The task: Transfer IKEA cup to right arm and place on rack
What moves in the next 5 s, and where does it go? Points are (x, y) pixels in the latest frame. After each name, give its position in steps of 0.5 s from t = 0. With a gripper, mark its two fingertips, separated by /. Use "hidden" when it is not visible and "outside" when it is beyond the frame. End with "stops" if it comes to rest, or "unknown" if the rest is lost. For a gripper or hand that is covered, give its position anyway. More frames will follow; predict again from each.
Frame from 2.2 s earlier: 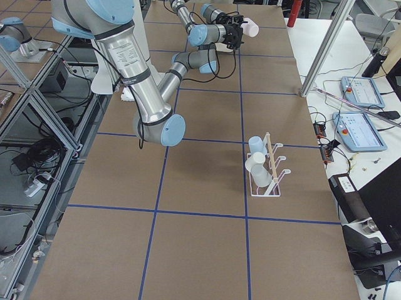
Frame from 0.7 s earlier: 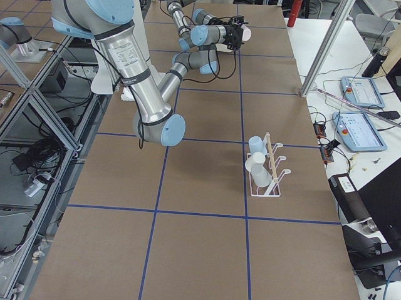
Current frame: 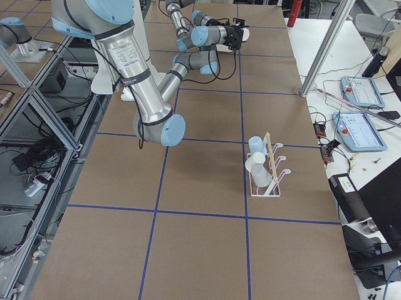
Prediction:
pale pink cup: (241, 34) (257, 40) (272, 46) (287, 54) (300, 95) (308, 134) (305, 153) (298, 159) (291, 164) (291, 166) (291, 169)
robot's left gripper: (232, 39)/(234, 37) (227, 41)/(236, 29) (226, 39)/(236, 23) (233, 35)/(241, 19) (240, 27)/(246, 14) (242, 18)/(245, 8) stops
robot's right gripper: (248, 27)/(245, 40) (250, 27)/(247, 40) (266, 27)/(263, 41) (300, 49)/(296, 64) (317, 88)/(316, 102) (319, 129)/(322, 141) (315, 148)/(318, 160) (304, 157)/(307, 169) (299, 159)/(302, 171) (298, 160)/(301, 172) (298, 164)/(300, 176)

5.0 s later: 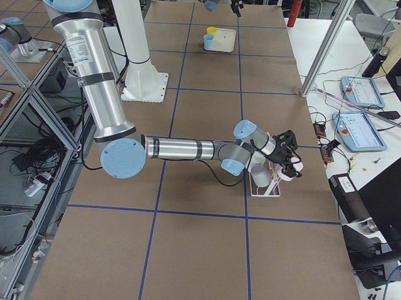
pale pink cup: (291, 169) (286, 173) stops
robot's left gripper: (240, 17)/(242, 9) (240, 16)/(242, 8) (241, 16)/(243, 8) (244, 13)/(243, 10) (235, 13)/(233, 15) (228, 14)/(225, 18) (223, 20)/(219, 25) (219, 25)/(214, 29) (218, 27)/(213, 31) (216, 30)/(214, 31) (215, 24)/(215, 24)
robot's right gripper: (298, 164)/(300, 176) (298, 164)/(301, 179) (302, 157)/(305, 174) (300, 138)/(304, 156) (296, 111)/(294, 131) (289, 89)/(284, 110) (284, 85)/(279, 105) stops

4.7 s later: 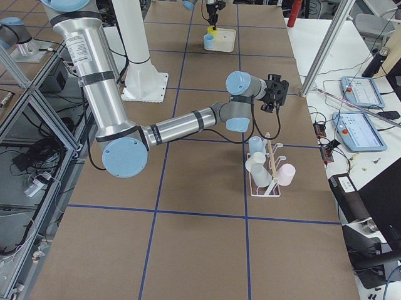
yellow cup: (212, 33) (222, 27) (231, 20) (240, 15) (247, 23) (251, 24) (253, 24) (250, 25) (249, 29) (248, 34) (247, 40)
robot's left gripper: (215, 30)/(215, 30) (219, 17)/(218, 18) (228, 11)/(228, 11) (240, 11)/(240, 11) (245, 21)/(245, 21) (249, 27)/(249, 27) (249, 28)/(249, 28) (245, 30)/(245, 29) (245, 36)/(245, 36) (241, 41)/(242, 41) (240, 45)/(240, 44)
robot's right gripper: (282, 86)/(277, 106) (282, 85)/(277, 105) (281, 84)/(276, 104) (277, 80)/(272, 100) (271, 74)/(266, 93) (261, 57)/(257, 75) (257, 40)/(252, 58) (251, 33)/(246, 50) stops

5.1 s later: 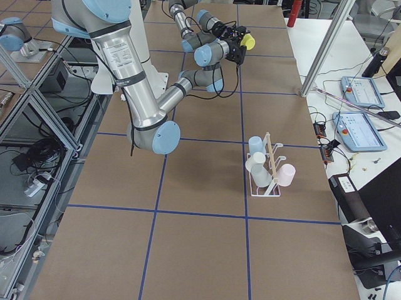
yellow cup: (246, 41) (247, 41) (250, 40) (254, 40) (272, 54) (290, 76) (293, 108) (295, 133) (294, 138) (293, 142) (291, 146)
robot's left gripper: (240, 45)/(240, 45) (239, 45)/(239, 45) (234, 50)/(242, 39) (232, 51)/(242, 36) (232, 50)/(242, 35) (234, 52)/(242, 37) (234, 56)/(242, 41) (230, 51)/(236, 38) stops
robot's right gripper: (249, 32)/(245, 49) (250, 32)/(246, 47) (250, 33)/(247, 45) (255, 33)/(251, 46) (281, 44)/(277, 57) (297, 69)/(295, 84) (306, 101)/(306, 114) (301, 126)/(302, 138) (299, 133)/(301, 145) (298, 133)/(300, 145) (297, 137)/(298, 149)

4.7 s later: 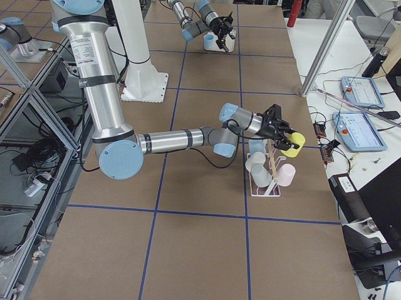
yellow cup: (293, 144) (290, 147) (287, 150) (285, 153) (284, 153) (281, 156) (278, 163) stops
robot's left gripper: (228, 51)/(234, 39) (228, 51)/(234, 40) (228, 52)/(233, 40) (228, 52)/(233, 41) (227, 52)/(233, 41) (227, 52)/(233, 41) (227, 52)/(233, 41) (227, 51)/(233, 40) (231, 43)/(236, 34) (230, 31)/(231, 27) (221, 23)/(219, 25)
robot's right gripper: (298, 135)/(299, 147) (297, 138)/(298, 150) (293, 141)/(294, 153) (290, 143)/(291, 155) (288, 144)/(289, 156) (287, 146)/(288, 158) (285, 145)/(286, 160) (285, 140)/(287, 156) (289, 128)/(292, 146) (275, 106)/(277, 125) (267, 91)/(266, 111)

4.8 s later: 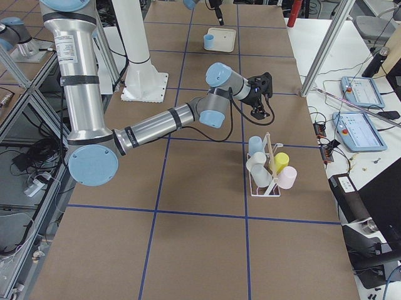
light blue cup: (209, 42) (209, 42) (209, 42) (209, 42) (209, 42) (209, 41) (213, 38) (221, 29) (231, 23) (243, 23) (251, 22)
robot's left gripper: (223, 25)/(222, 25) (219, 22)/(216, 26) (217, 24)/(213, 30) (213, 30)/(209, 36) (213, 33)/(209, 38) (212, 36)/(210, 38) (212, 35)/(212, 35) (220, 22)/(220, 22) (232, 17)/(232, 17) (243, 16)/(243, 17) (247, 21)/(248, 21)
robot's right gripper: (268, 95)/(268, 115) (265, 87)/(264, 107) (265, 87)/(264, 107) (265, 87)/(264, 107) (265, 87)/(264, 107) (265, 88)/(264, 108) (265, 87)/(263, 107) (265, 85)/(264, 105) (265, 79)/(263, 99) (266, 66)/(262, 86) (266, 54)/(262, 74)

